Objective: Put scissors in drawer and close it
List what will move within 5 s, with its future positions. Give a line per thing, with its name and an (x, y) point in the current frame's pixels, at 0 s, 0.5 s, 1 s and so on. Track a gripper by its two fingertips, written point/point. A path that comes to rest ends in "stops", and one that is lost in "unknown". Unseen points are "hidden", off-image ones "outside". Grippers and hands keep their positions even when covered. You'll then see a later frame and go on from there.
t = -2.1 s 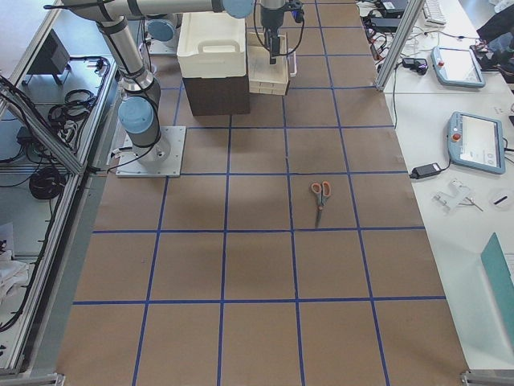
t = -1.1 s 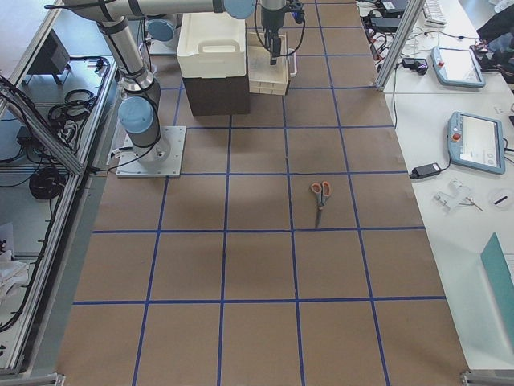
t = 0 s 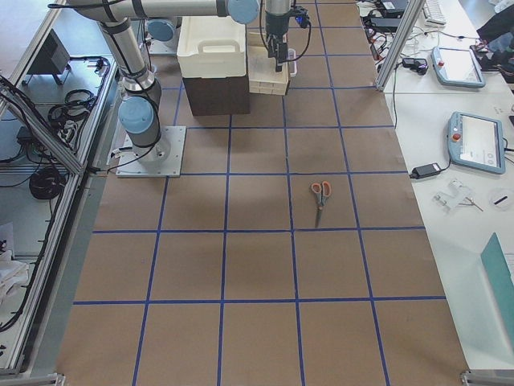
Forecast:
left gripper: (279, 72)/(274, 56) (290, 89)/(279, 75) (302, 107)/(285, 95) (311, 124)/(288, 113) (320, 143)/(293, 134) (328, 172)/(301, 165) (335, 196)/(308, 190) (335, 200)/(309, 196) (334, 202)/(313, 199) (331, 203)/(318, 201) (329, 204)/(322, 203)

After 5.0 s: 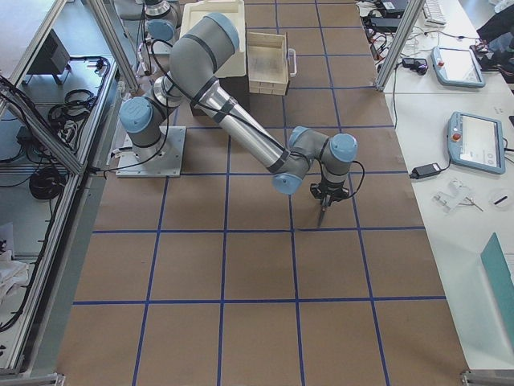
orange-handled scissors: (325, 200) (325, 200) (325, 200) (325, 200) (324, 200) (324, 193) (326, 163) (316, 101) (297, 75) (278, 49) (270, 54)
left gripper: (328, 204)/(323, 203) (330, 204)/(319, 202) (332, 204)/(316, 201) (331, 204)/(315, 201) (327, 205)/(317, 202) (326, 199)/(320, 198) (328, 169)/(322, 168) (320, 108)/(312, 108) (300, 81)/(293, 81) (281, 55)/(274, 55) (275, 57)/(266, 56)

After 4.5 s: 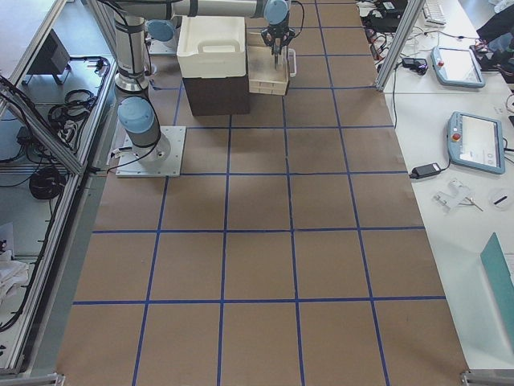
orange-handled scissors: (276, 47) (270, 54) (264, 60) stops
left gripper: (279, 53)/(273, 53) (274, 57)/(266, 56) (270, 61)/(259, 59) (279, 58)/(266, 51) (286, 57)/(273, 45) (286, 62)/(279, 48) (286, 67)/(284, 51) (283, 68)/(282, 53) (279, 70)/(279, 55) (271, 72)/(271, 57) (269, 72)/(269, 57)
right gripper: outside outside outside outside outside outside outside outside (312, 57)/(311, 44) (306, 63)/(305, 49) (302, 65)/(301, 51)

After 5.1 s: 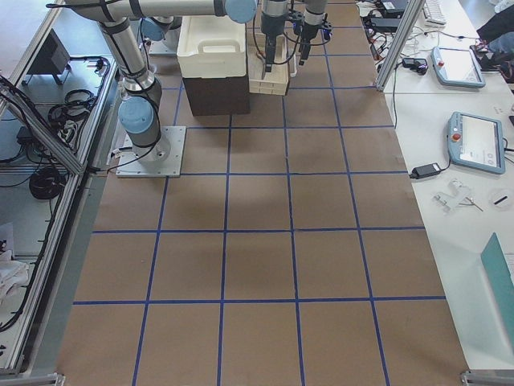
right gripper: (301, 65)/(300, 51) (301, 66)/(300, 52) (300, 67)/(299, 53) (299, 67)/(298, 54) (297, 66)/(296, 53) (295, 64)/(294, 52) (292, 62)/(291, 51) (289, 60)/(288, 49) (287, 58)/(286, 48) stops

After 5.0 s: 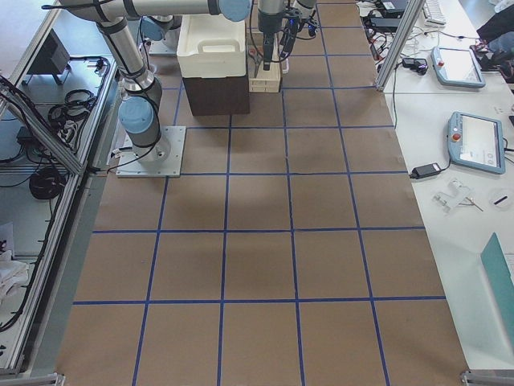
wooden drawer with white handle: (261, 62) (258, 61) (256, 61) (253, 60) (252, 60) (252, 60) (253, 61) (253, 61) (253, 61) (251, 61) (248, 61)
right gripper: (284, 58)/(283, 48) (281, 55)/(280, 46) (278, 51)/(277, 44) (276, 49)/(275, 42) (274, 48)/(273, 41) (282, 50)/(281, 42) (291, 54)/(290, 43) (290, 56)/(289, 44) (285, 57)/(283, 46) (280, 58)/(279, 47) (277, 58)/(275, 47)

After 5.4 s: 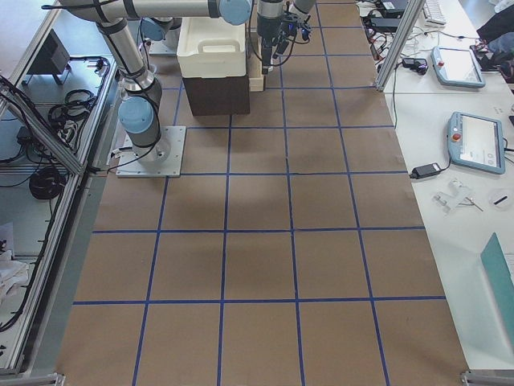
wooden drawer with white handle: (245, 61) (242, 61) (241, 61) (240, 61) (238, 61) (236, 61) (233, 61) stops
right gripper: (275, 58)/(273, 47) (271, 57)/(270, 47) (269, 55)/(268, 46) (266, 53)/(266, 44) (263, 52)/(262, 42) (260, 50)/(259, 41) (256, 49)/(255, 40) (254, 49)/(254, 39) (259, 41)/(258, 31) (263, 35)/(263, 25) outside

